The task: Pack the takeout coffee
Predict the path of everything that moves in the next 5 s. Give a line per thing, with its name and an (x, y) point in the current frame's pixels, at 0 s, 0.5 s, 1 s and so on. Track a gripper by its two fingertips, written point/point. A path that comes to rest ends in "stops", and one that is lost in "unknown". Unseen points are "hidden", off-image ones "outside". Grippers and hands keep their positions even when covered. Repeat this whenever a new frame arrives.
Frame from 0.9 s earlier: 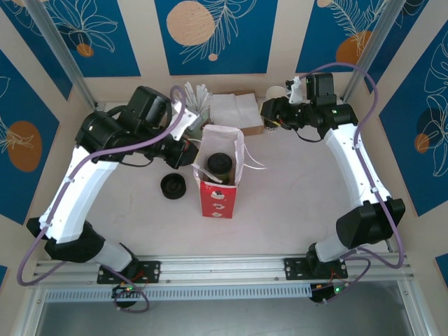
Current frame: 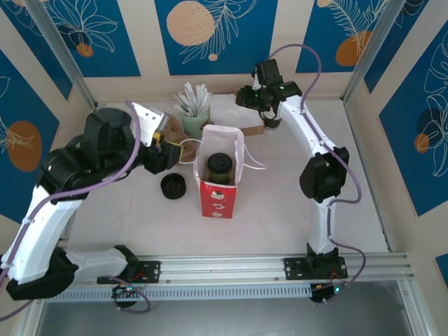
white paper napkin: (234, 111) (234, 111) (234, 111) (234, 111) (233, 110) (233, 110) (233, 111) (233, 110) (232, 109) (232, 102) (232, 86)
robot's left gripper: (164, 138)/(180, 147) (161, 137)/(181, 146) (160, 144)/(183, 152) (158, 147)/(182, 154) (158, 147)/(182, 154) (159, 148)/(183, 155) (158, 148)/(183, 156) (158, 148)/(183, 156) (158, 149)/(184, 158) (159, 151)/(184, 159) (153, 154)/(181, 163)
robot's right gripper: (240, 100)/(251, 102) (233, 101)/(245, 101) (228, 112)/(243, 109) (230, 118)/(245, 113) (233, 116)/(243, 113) (235, 111)/(240, 110) (230, 103)/(243, 100) (231, 117)/(247, 113) (236, 116)/(245, 115) (239, 108)/(241, 108) (241, 73)/(241, 73)

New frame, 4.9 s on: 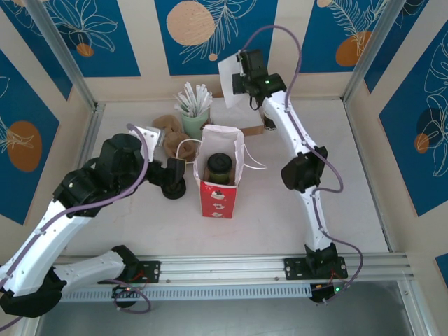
white paper napkin: (234, 81) (224, 109) (215, 138) (213, 154) (212, 158) (211, 155) (216, 159) (218, 165) stops
robot's left gripper: (154, 153)/(182, 161) (152, 158)/(181, 165) (146, 159)/(176, 164) (146, 162)/(175, 165) (145, 162)/(175, 166) (144, 162)/(174, 165) (143, 162)/(173, 165) (141, 162)/(172, 165) (125, 143)/(156, 141) (109, 156)/(139, 150) (109, 174)/(135, 168)
robot's right gripper: (241, 80)/(241, 80) (238, 82)/(239, 82) (224, 134)/(224, 134) (224, 154)/(225, 154) (222, 164)/(223, 164) (214, 154)/(225, 153) (215, 144)/(228, 142) (212, 150)/(223, 149) (248, 122)/(265, 121) (292, 143)/(319, 146) (293, 164)/(317, 168)

